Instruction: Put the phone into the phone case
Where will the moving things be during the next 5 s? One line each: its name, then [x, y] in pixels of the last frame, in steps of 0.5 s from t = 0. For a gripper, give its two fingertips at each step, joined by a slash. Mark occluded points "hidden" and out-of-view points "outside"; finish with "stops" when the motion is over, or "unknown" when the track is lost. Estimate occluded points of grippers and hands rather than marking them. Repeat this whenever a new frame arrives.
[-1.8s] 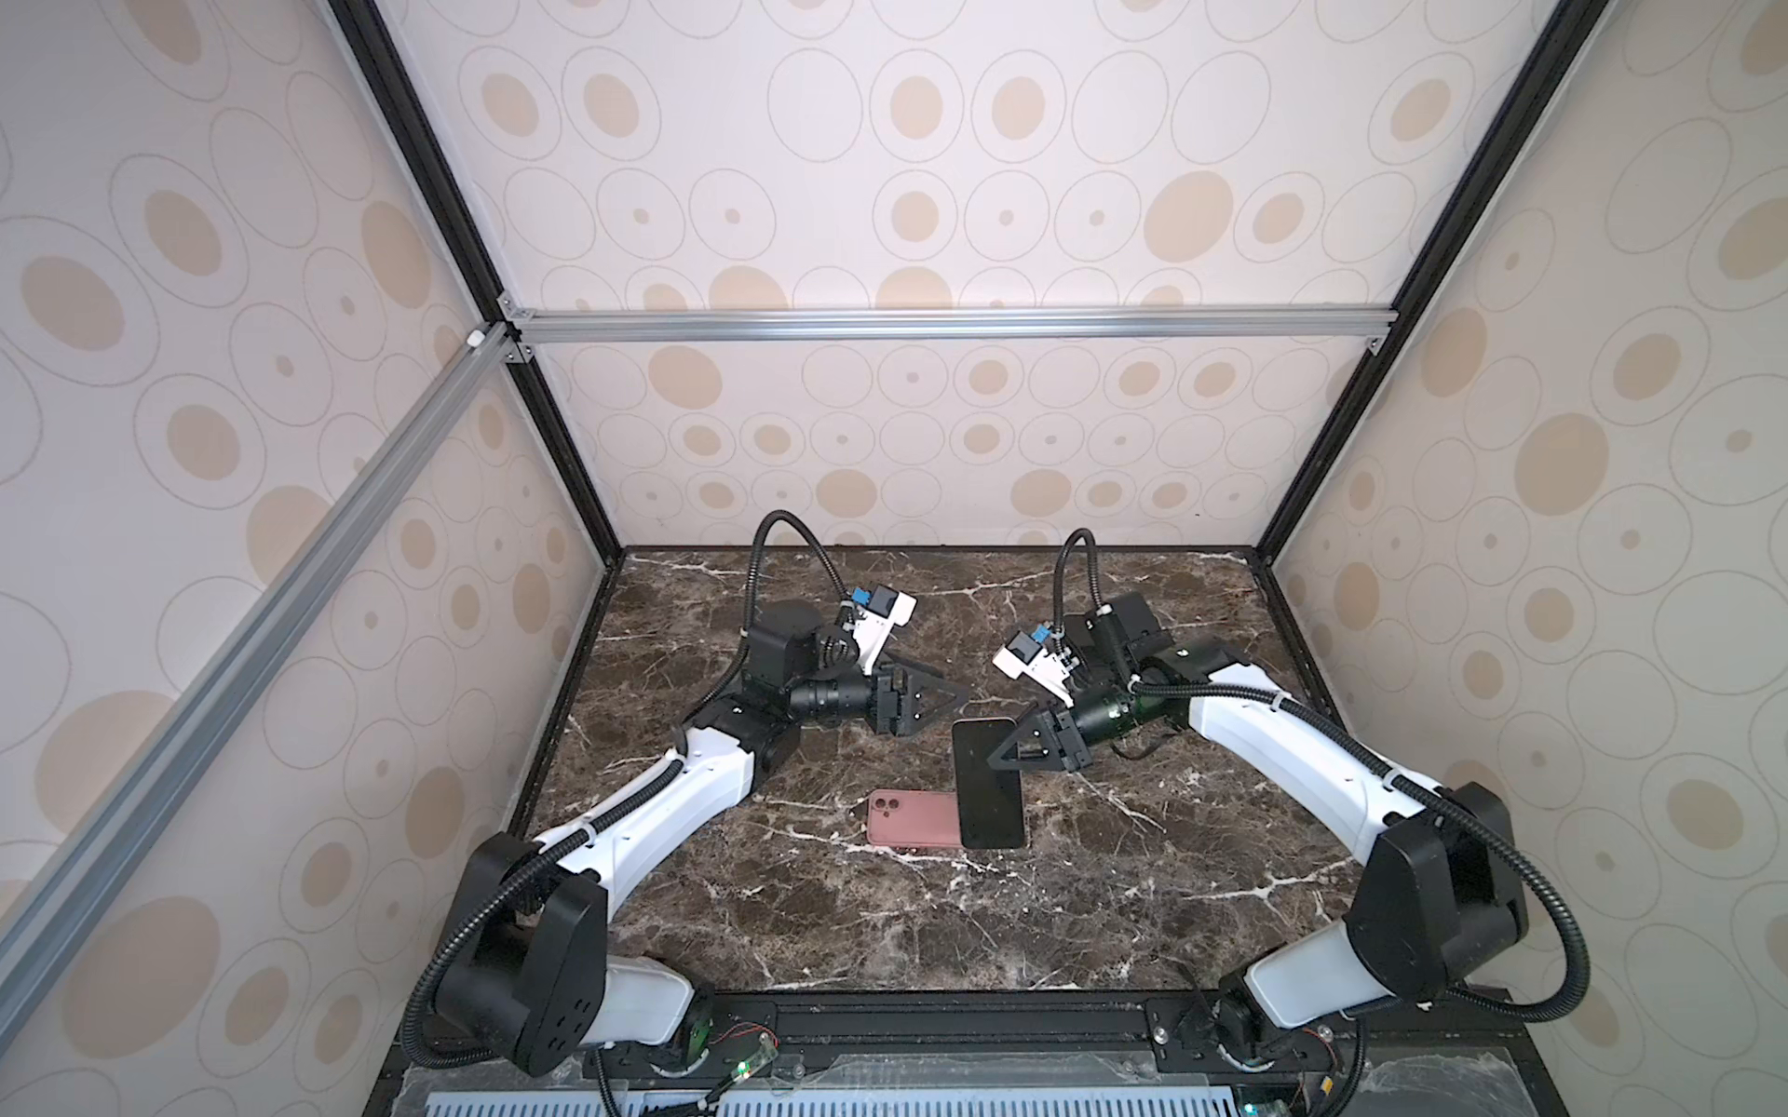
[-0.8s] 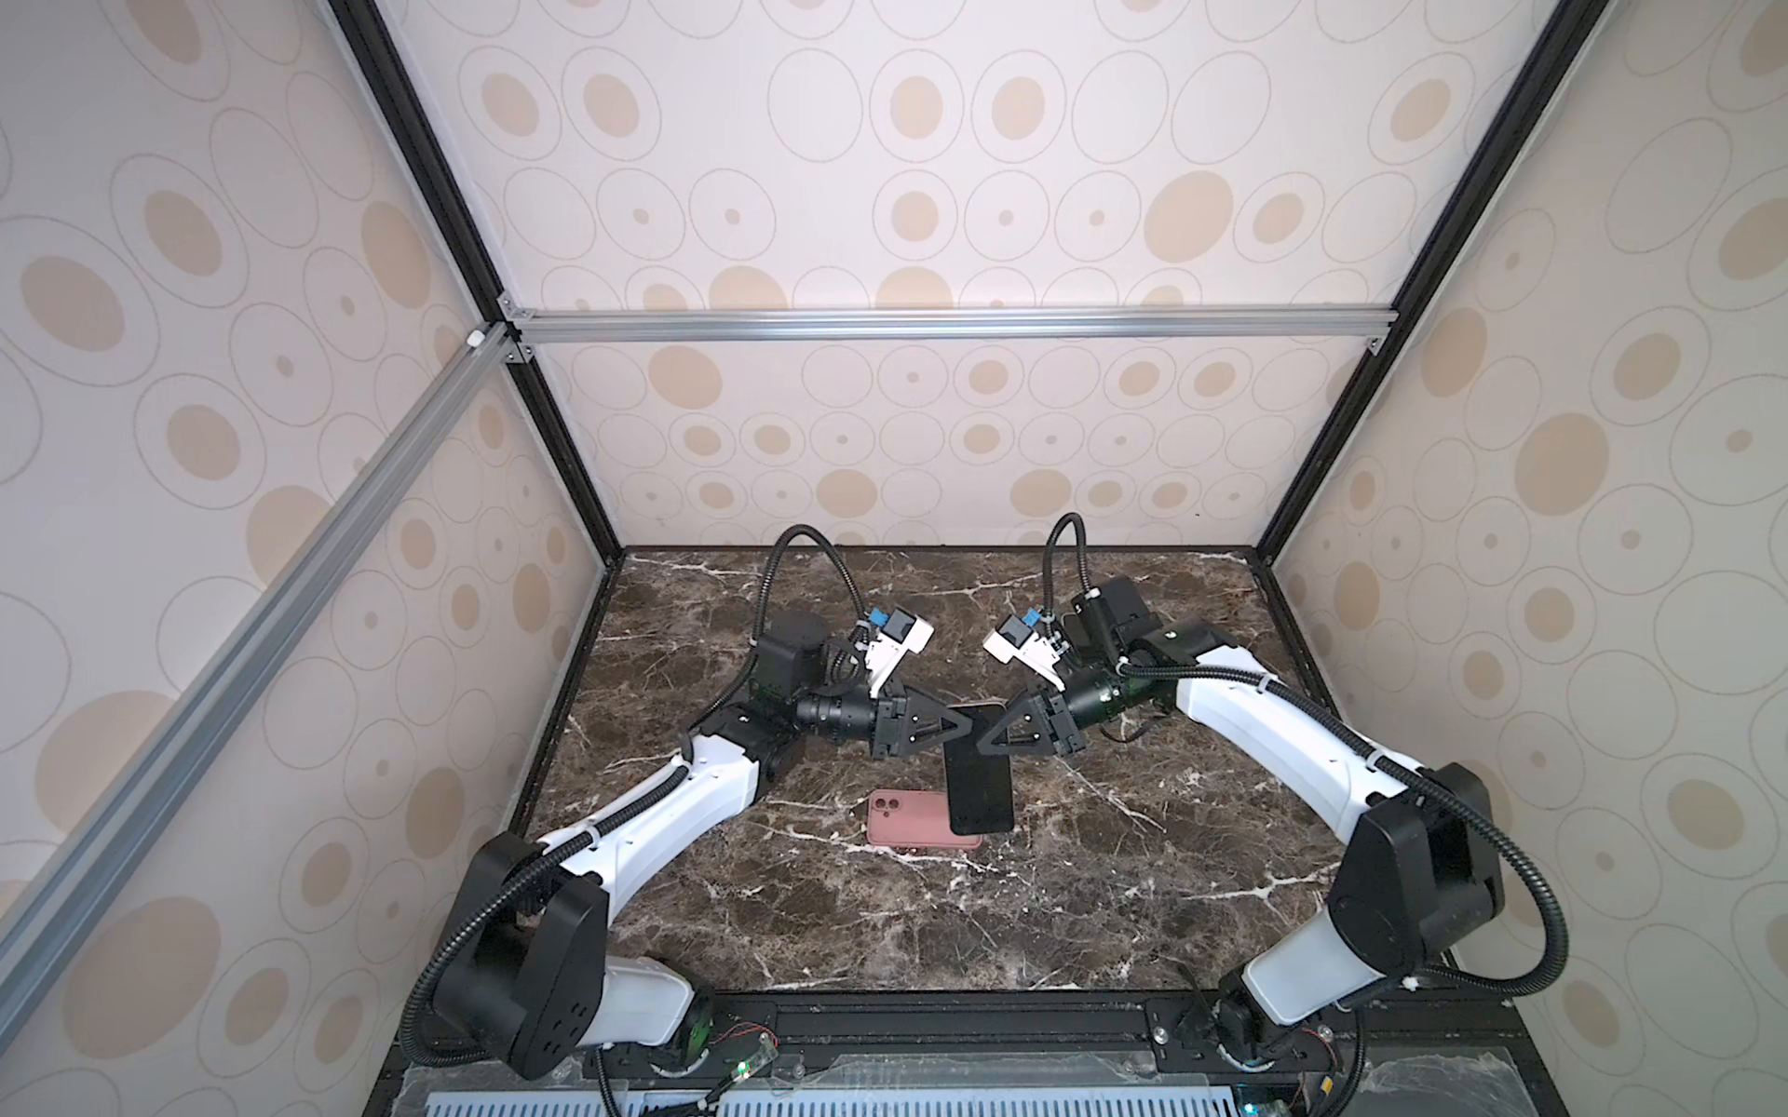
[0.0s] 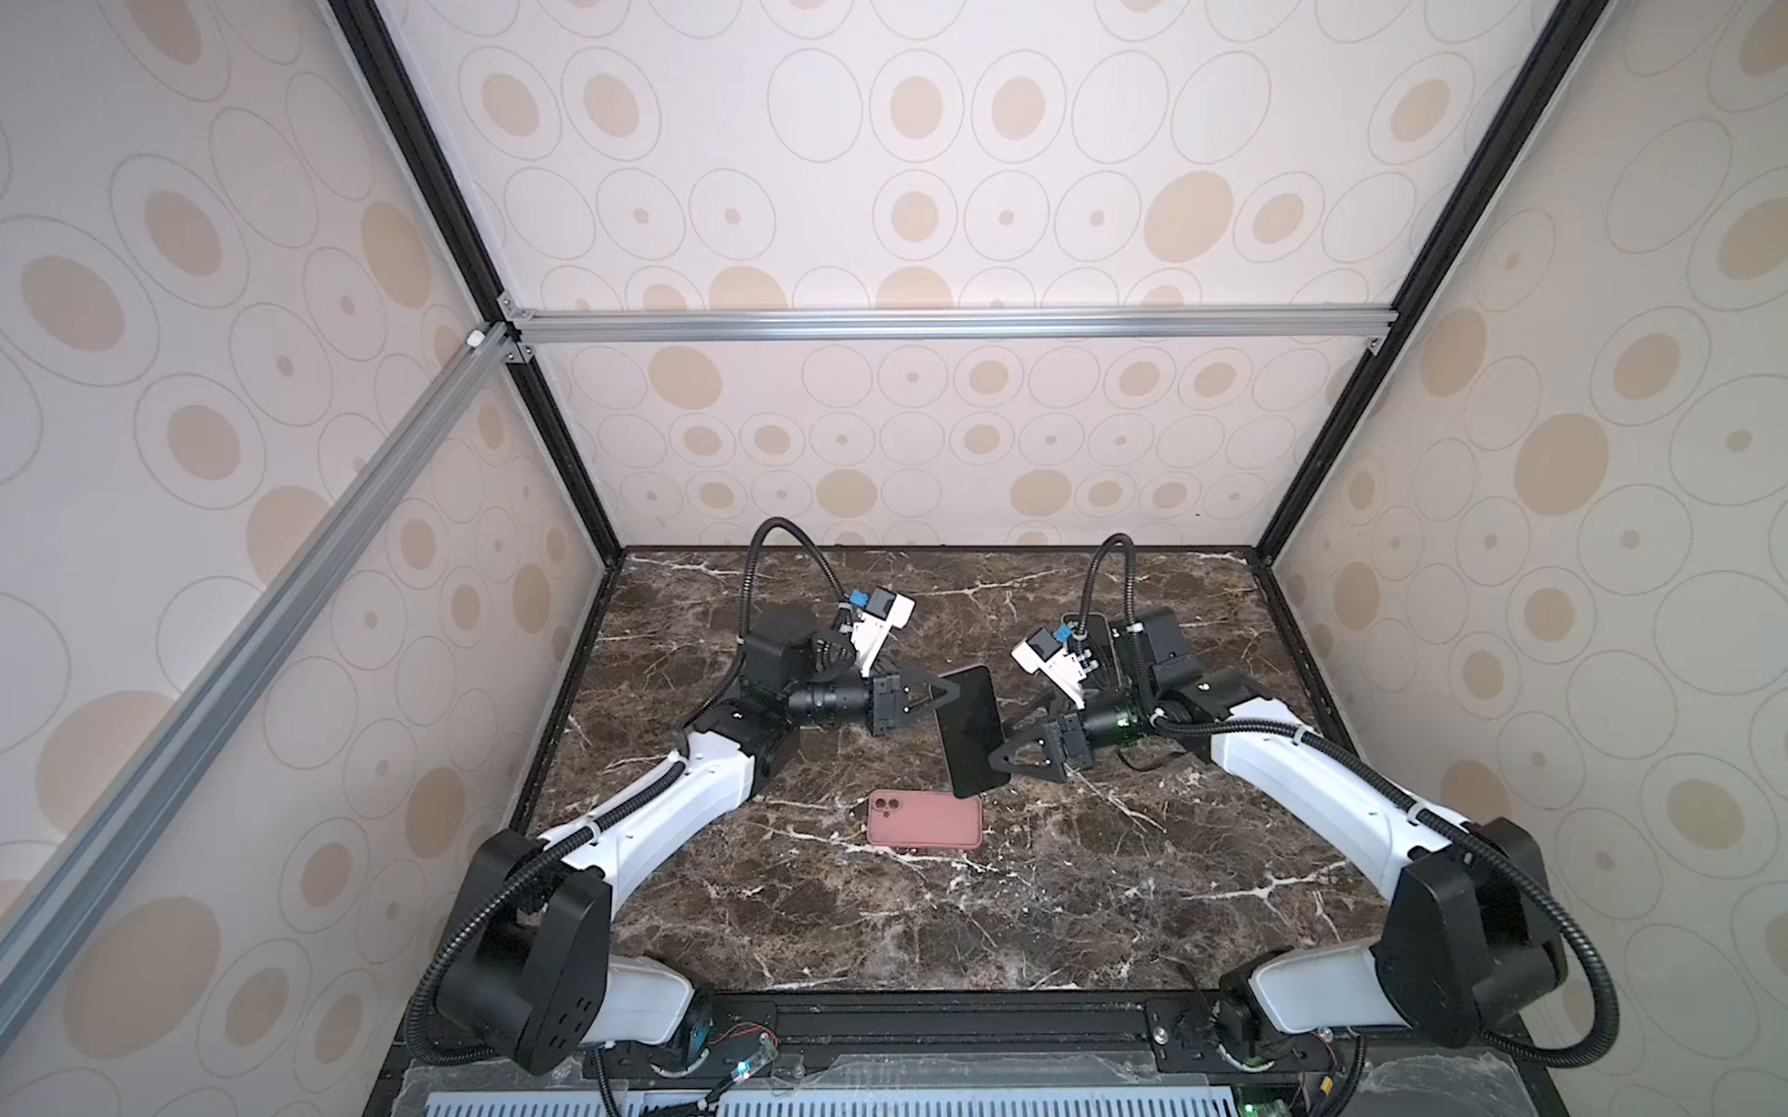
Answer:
black smartphone: [972, 732] [967, 681] [941, 647] [920, 623] [898, 617] [884, 615] [893, 637] [933, 693] [972, 748] [955, 782] [941, 803]
robot's left gripper: [954, 687]/[956, 689] [939, 642]/[941, 644] [904, 617]/[906, 618] [868, 601]/[869, 602] [847, 604]/[848, 605] [832, 605]/[834, 605] [814, 614]/[828, 621] [793, 660]/[849, 663] [802, 750]/[863, 750] [833, 808]/[882, 809] [856, 822]/[890, 821]
robot's right gripper: [991, 760]/[1001, 733] [989, 736]/[1000, 724] [972, 704]/[975, 691] [952, 674]/[950, 664] [936, 648]/[932, 640] [916, 645]/[913, 641] [912, 642]/[911, 641] [959, 647]/[961, 646] [1001, 757]/[1004, 757] [981, 809]/[985, 810] [968, 807]/[971, 808]

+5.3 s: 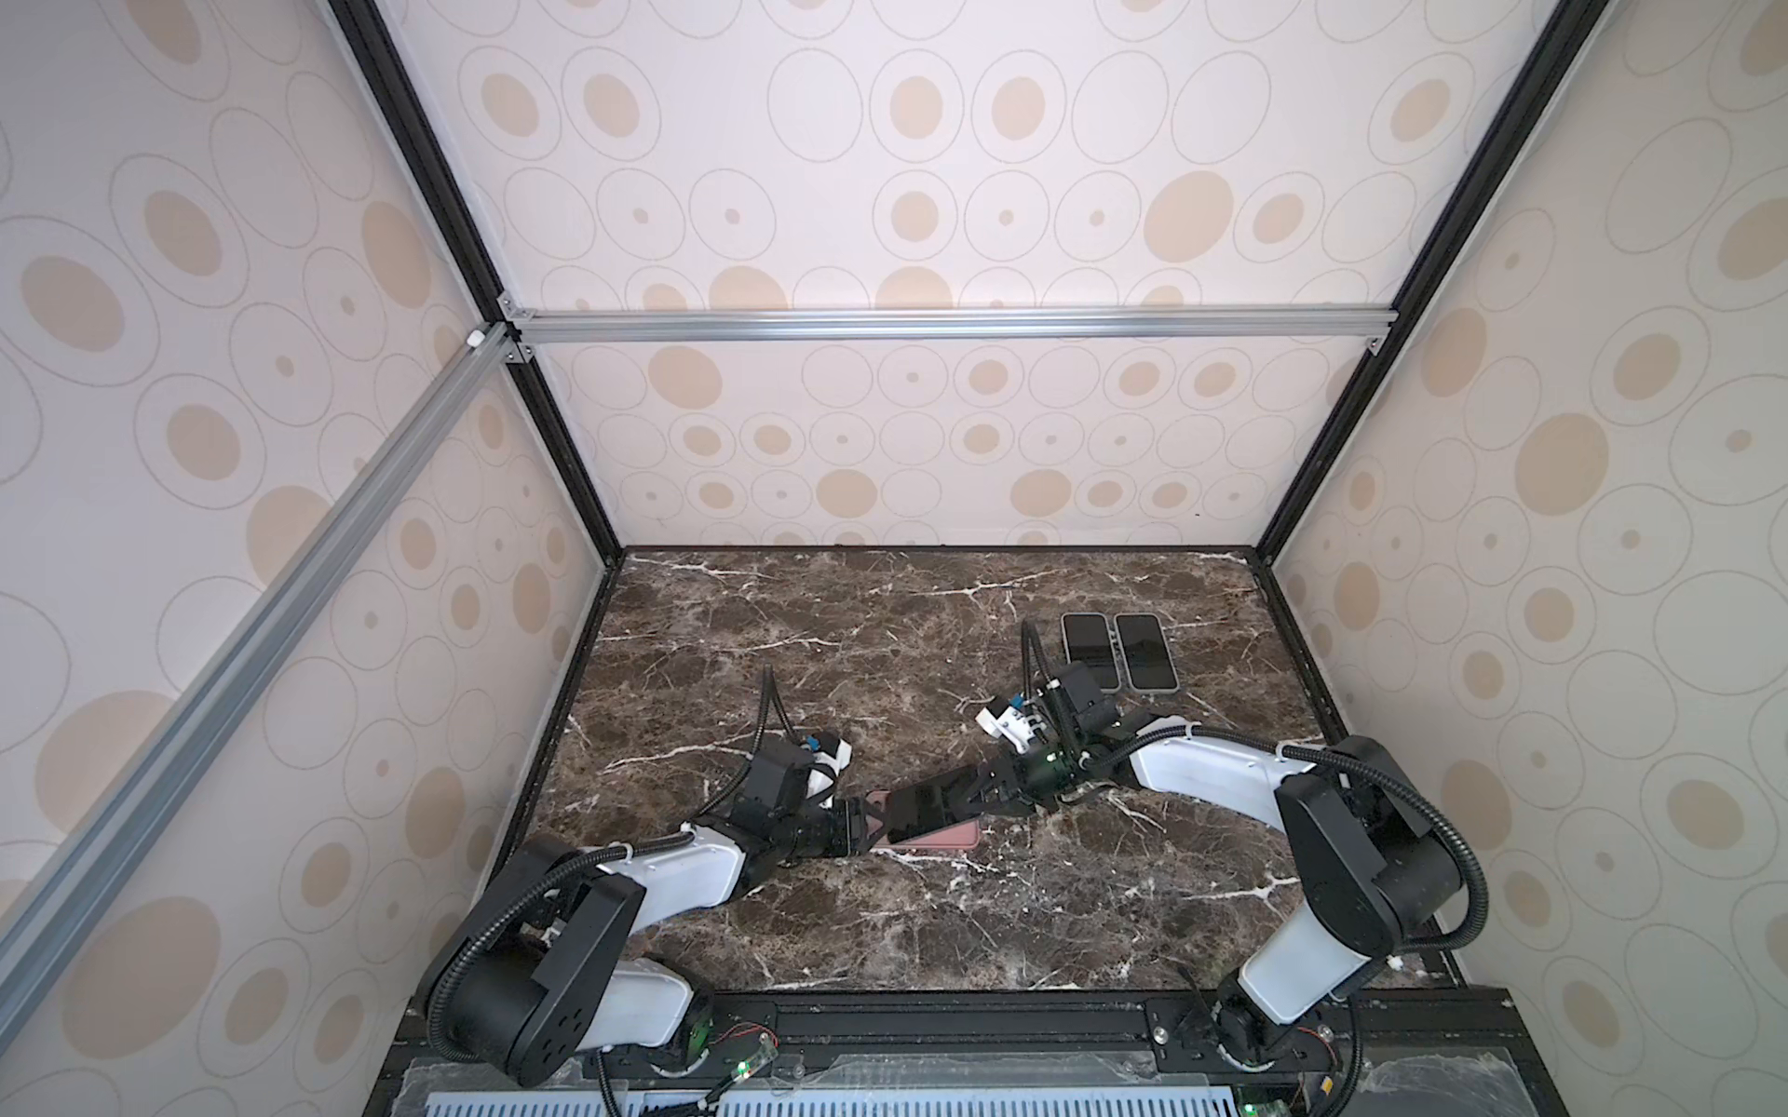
robot's right gripper: [961, 806]/[965, 808] [953, 807]/[957, 809] [951, 807]/[954, 809] [960, 813]/[975, 817] [971, 806]/[992, 809] [993, 808]/[1008, 808] [989, 815]/[1002, 815] stops

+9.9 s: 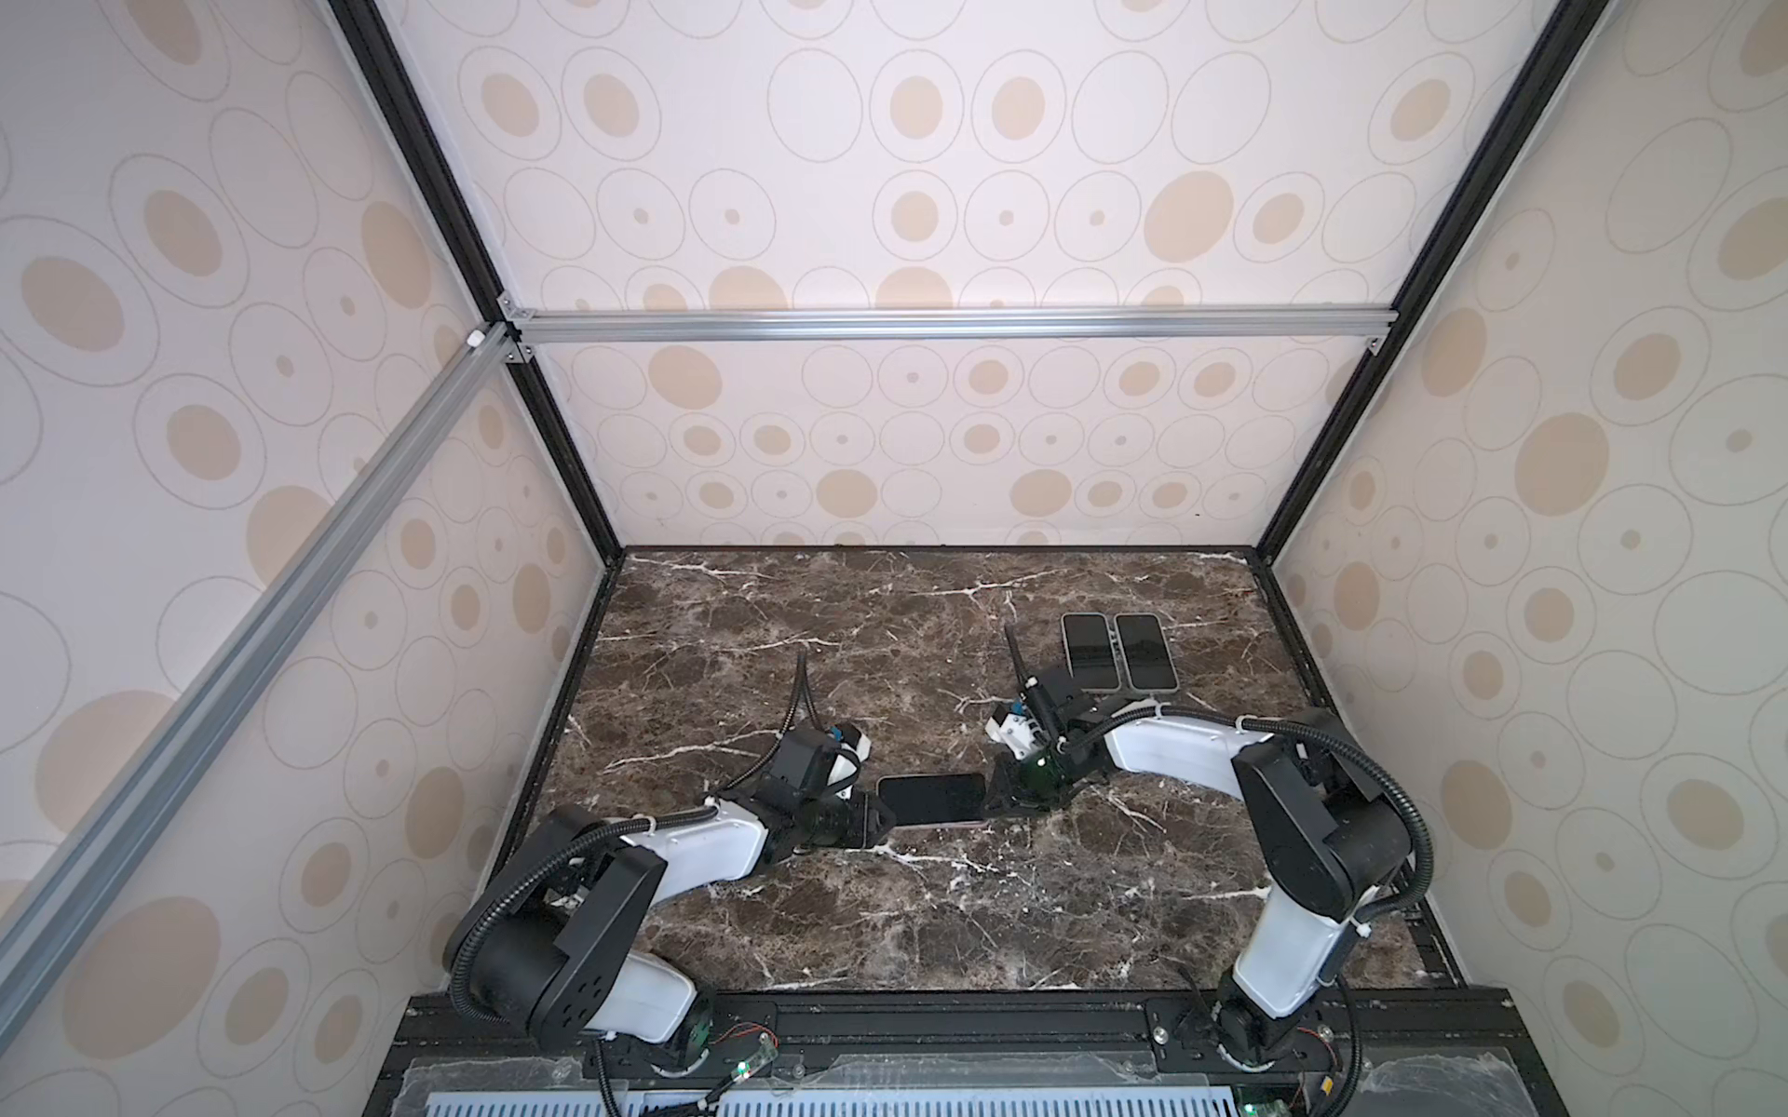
robot's left gripper: [879, 822]/[895, 823] [880, 820]/[894, 820] [879, 821]/[893, 821] [879, 821]/[892, 821] [877, 826]/[890, 826] [873, 832]/[886, 832] [853, 806]/[877, 805] [870, 785]/[889, 784] stops
robot's right gripper: [981, 814]/[990, 815] [982, 814]/[987, 815] [982, 817]/[986, 818] [982, 822]/[987, 822] [984, 823]/[989, 823] [988, 822]/[992, 820] [985, 805]/[998, 803] [980, 777]/[991, 777] stops

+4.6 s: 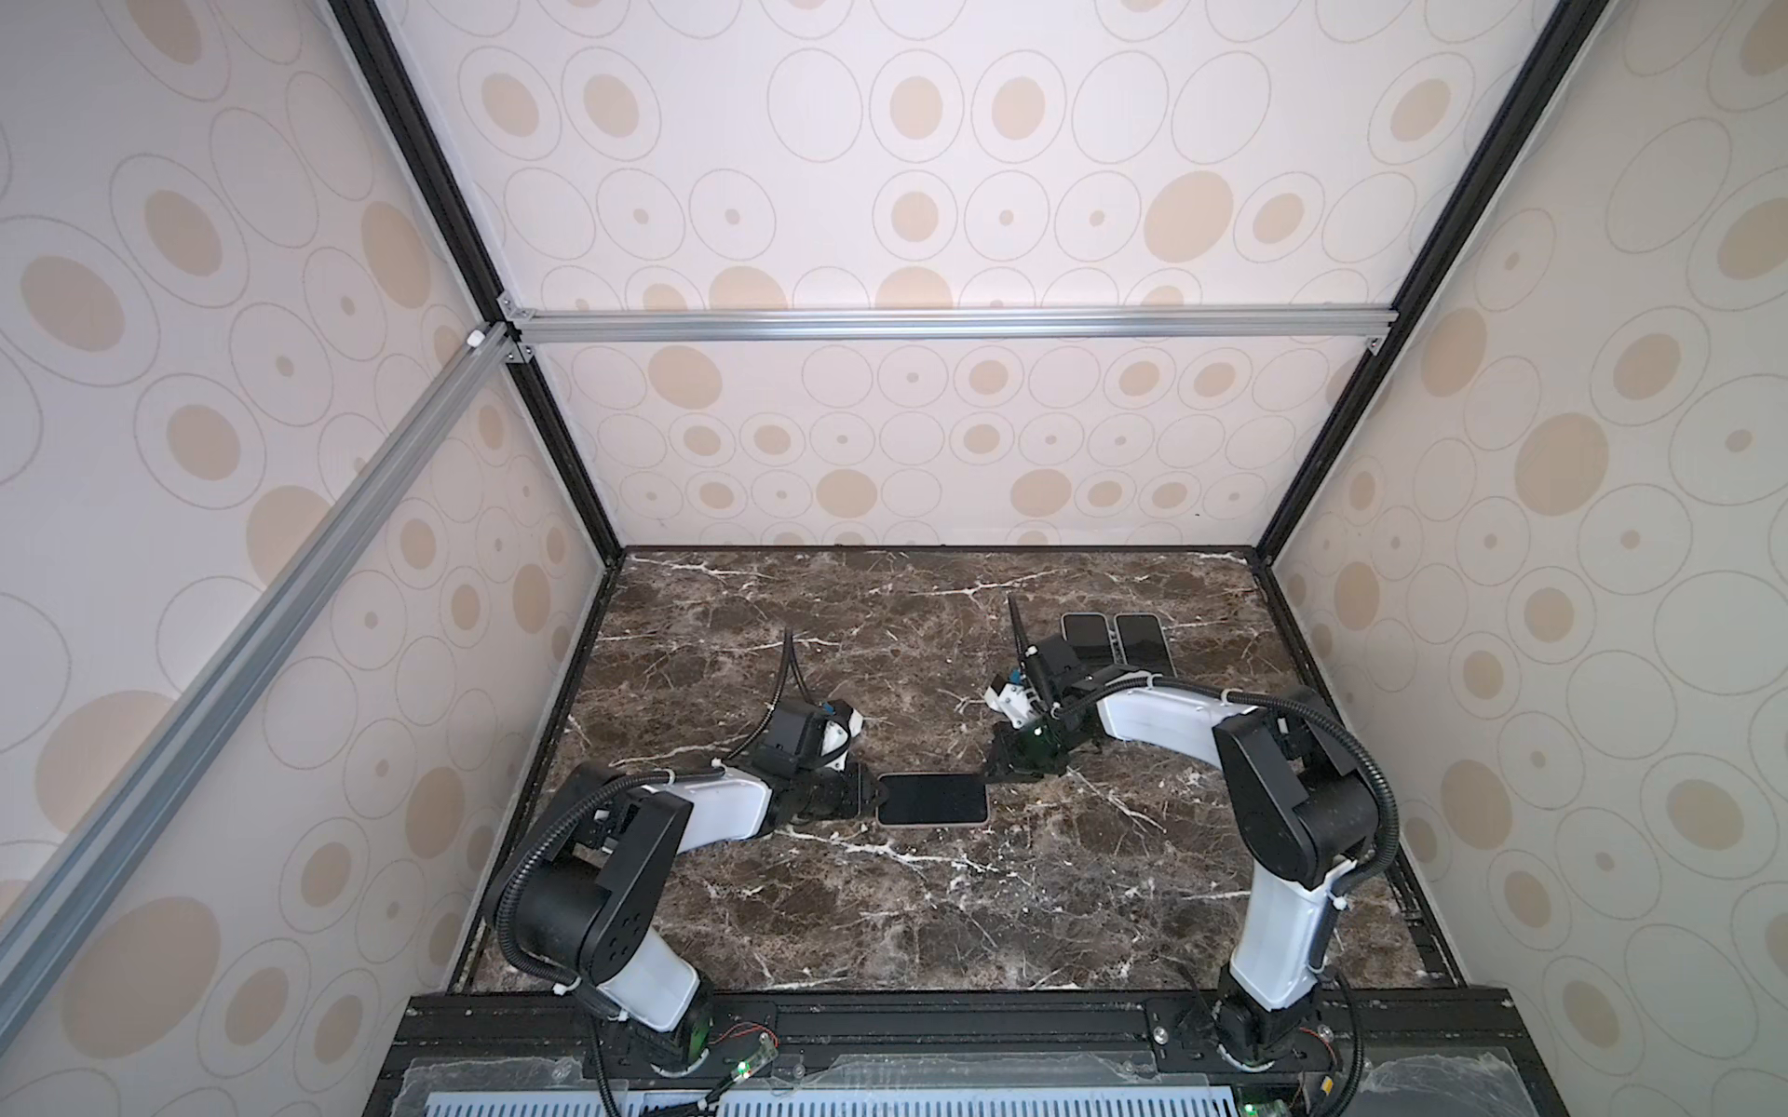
black smartphone: [930, 799] [928, 798] [927, 797] [925, 796] [925, 796] [925, 796] [925, 796] [925, 794] [937, 771] [968, 716] [1003, 664]
pink phone case: [930, 799] [928, 799] [927, 799] [925, 799] [925, 799] [925, 799] [925, 799] [925, 797] [937, 773] [968, 719] [1003, 666]
robot's left gripper: [877, 795]/[886, 794] [873, 791]/[882, 790] [873, 791]/[881, 790] [871, 793]/[880, 792] [854, 787]/[866, 786] [790, 758]/[842, 751] [755, 764]/[822, 754] [745, 763]/[813, 753] stops
robot's right gripper: [981, 780]/[985, 781] [974, 780]/[978, 780] [974, 786]/[979, 785] [973, 788]/[981, 786] [968, 785]/[983, 779] [953, 802]/[996, 760] [938, 822]/[956, 762] [927, 827]/[938, 765] [924, 806]/[940, 764] [959, 729]/[997, 709] [983, 674]/[1027, 671]

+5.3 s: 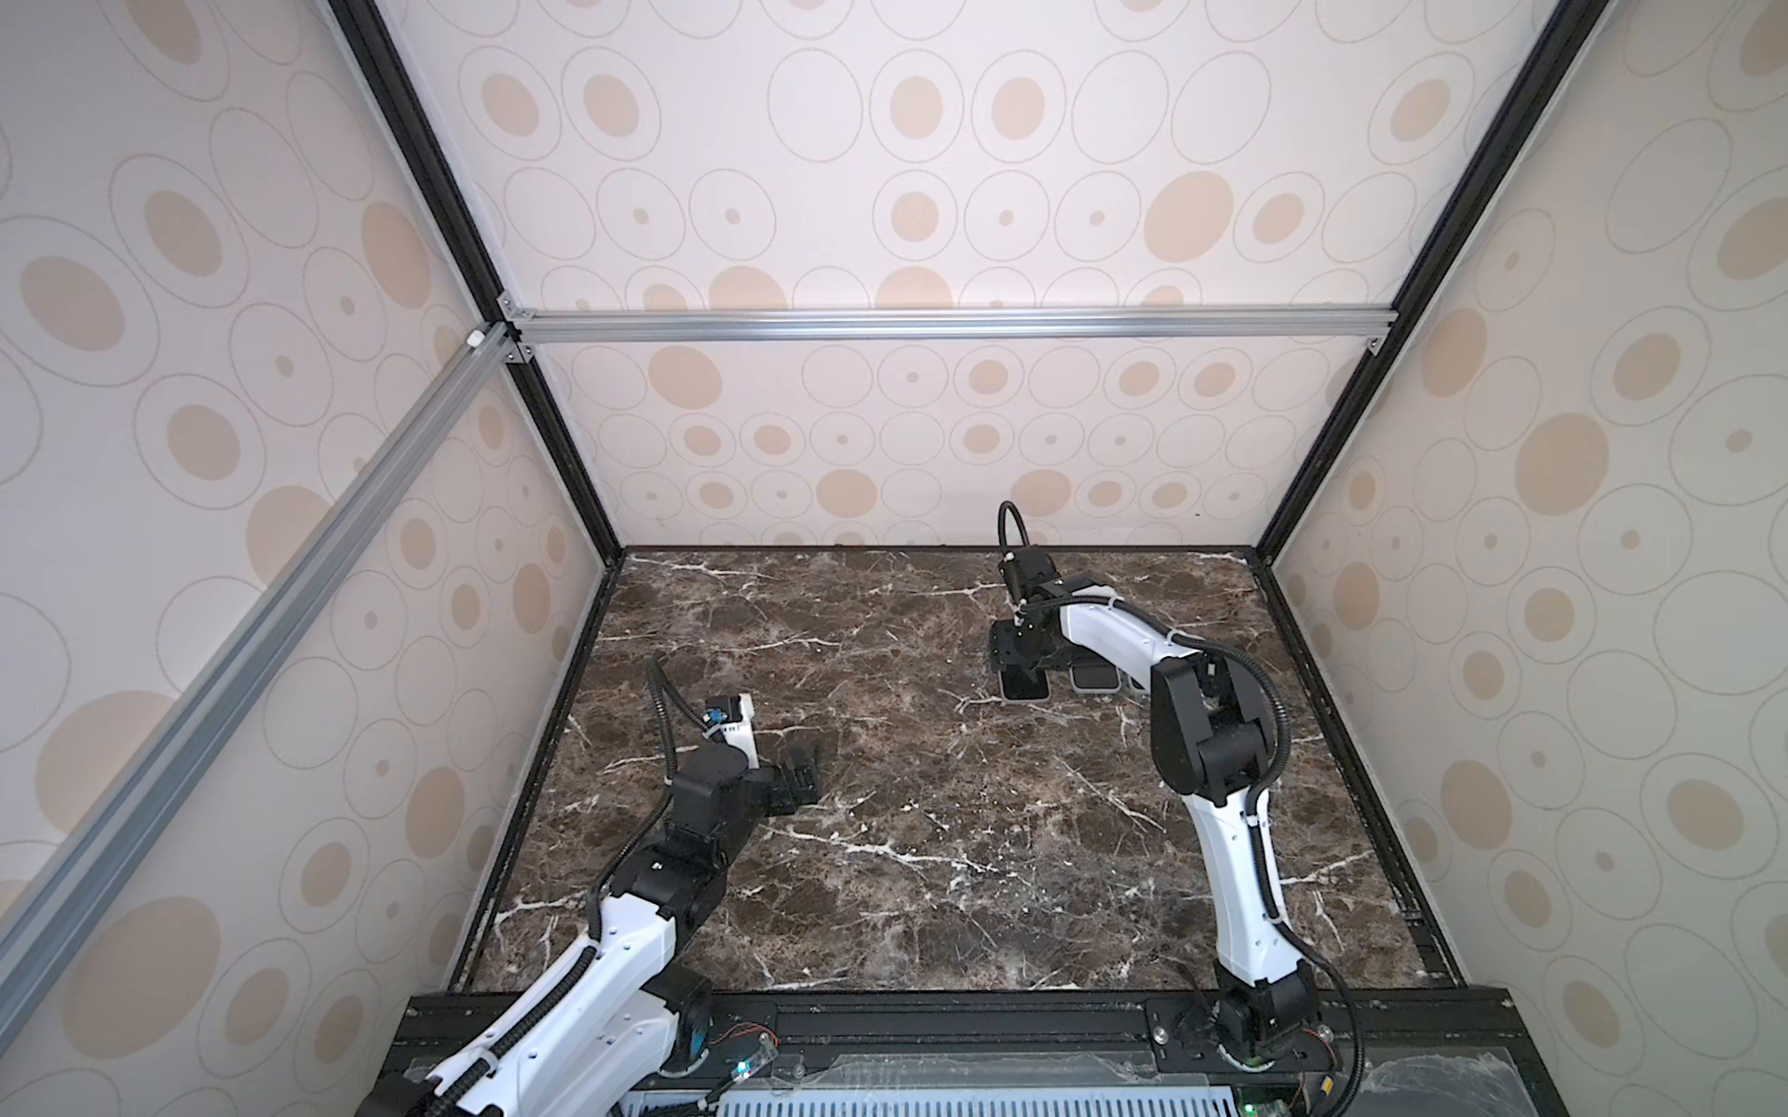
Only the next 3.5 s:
robot's left gripper: [747, 750]/[815, 742] [751, 746]/[819, 738] [755, 743]/[823, 736] [737, 722]/[807, 713] [670, 706]/[745, 692] [656, 706]/[730, 693] [653, 707]/[727, 694] [667, 697]/[740, 691]
robot's right gripper: [998, 662]/[1042, 662] [1008, 655]/[1051, 657] [1004, 655]/[1060, 656] [1002, 646]/[1061, 644] [1065, 662]/[1132, 649] [1122, 690]/[1193, 685] [1142, 704]/[1211, 706] [1137, 698]/[1205, 699]

